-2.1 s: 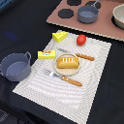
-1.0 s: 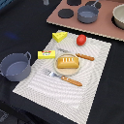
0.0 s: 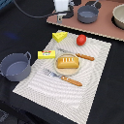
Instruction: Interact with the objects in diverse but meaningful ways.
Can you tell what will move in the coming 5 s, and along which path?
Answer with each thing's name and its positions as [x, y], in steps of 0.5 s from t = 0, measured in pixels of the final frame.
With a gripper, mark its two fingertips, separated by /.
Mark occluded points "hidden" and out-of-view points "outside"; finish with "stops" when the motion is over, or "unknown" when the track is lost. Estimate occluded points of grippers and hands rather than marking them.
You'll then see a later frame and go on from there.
yellow cheese wedge: [59, 37] [59, 37] [59, 37] [59, 37] [59, 37] [59, 37] [58, 35] [61, 27] [67, 16] [76, 8] [84, 5]
gripper: [60, 19]/[57, 9] [62, 24]/[56, 14] [62, 29]/[56, 20] [62, 34]/[57, 25] [61, 37]/[56, 28] [62, 39]/[56, 30] [61, 37]/[57, 32] [65, 30]/[61, 26] [70, 15]/[64, 12] [81, 6]/[74, 4] [91, 2]/[84, 1]

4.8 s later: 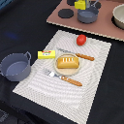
yellow cheese wedge: [82, 4] [89, 5] [89, 8] [88, 11] [87, 14] [87, 14] [87, 14] [87, 14] hidden hidden hidden
gripper: [87, 3]/[80, 1] [96, 4]/[88, 2] [96, 8]/[89, 6] [94, 5]/[87, 3] [99, 5]/[87, 2] outside [108, 2]/outside [96, 14]/[98, 3] [87, 18]/[102, 13] [84, 24]/[100, 20] [81, 31]/[97, 28]

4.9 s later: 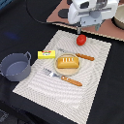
red tomato: [81, 40] [81, 40] [81, 40] [81, 40] [81, 40] [81, 40] [82, 40] [86, 37] [88, 32] [84, 36] [74, 49]
gripper: [82, 30]/[97, 27] [80, 35]/[95, 32] [78, 35]/[95, 36] [77, 36]/[93, 38] [76, 39]/[91, 41] [76, 40]/[91, 42] [79, 41]/[88, 42] [83, 38]/[93, 39] [83, 31]/[95, 33] [79, 34]/[92, 35] [69, 48]/[83, 50]

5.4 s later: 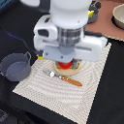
red tomato: [65, 61] [59, 73] [56, 80] [53, 85] [53, 87] [58, 91] [64, 95] stops
gripper: [60, 60]/[74, 63] [53, 73]/[65, 77] [51, 79]/[63, 82] [47, 85]/[58, 89] [47, 83]/[65, 89] [56, 74]/[77, 78] [66, 62]/[88, 59] [77, 52]/[96, 43] [87, 41]/[102, 30] [94, 30]/[106, 20] [95, 22]/[105, 12]

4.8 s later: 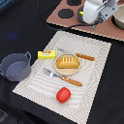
gripper: [95, 25]/[106, 15] [92, 18]/[102, 9] [86, 12]/[94, 3] [84, 11]/[91, 3] [81, 12]/[90, 4] [78, 12]/[89, 6] [75, 14]/[86, 9] [72, 15]/[84, 11] [71, 15]/[84, 12] stops

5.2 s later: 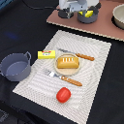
yellow cheese wedge: [86, 14] [86, 14] [86, 14] [86, 14] [86, 14] [86, 14] [85, 15] [85, 16] [83, 15] [77, 8] [71, 1]
small gray saucepan: [88, 14] [88, 14] [88, 14] [88, 14] [88, 14] [87, 14] [86, 15] [85, 16] [83, 15] [77, 8] [71, 1]
gripper: [71, 15]/[84, 13] [70, 15]/[84, 13] [68, 15]/[81, 13] [68, 15]/[81, 13] [68, 18]/[81, 16] [68, 19]/[82, 17] [71, 18]/[80, 16] [75, 17]/[76, 17] [76, 16]/[76, 16] [69, 7]/[70, 7] outside

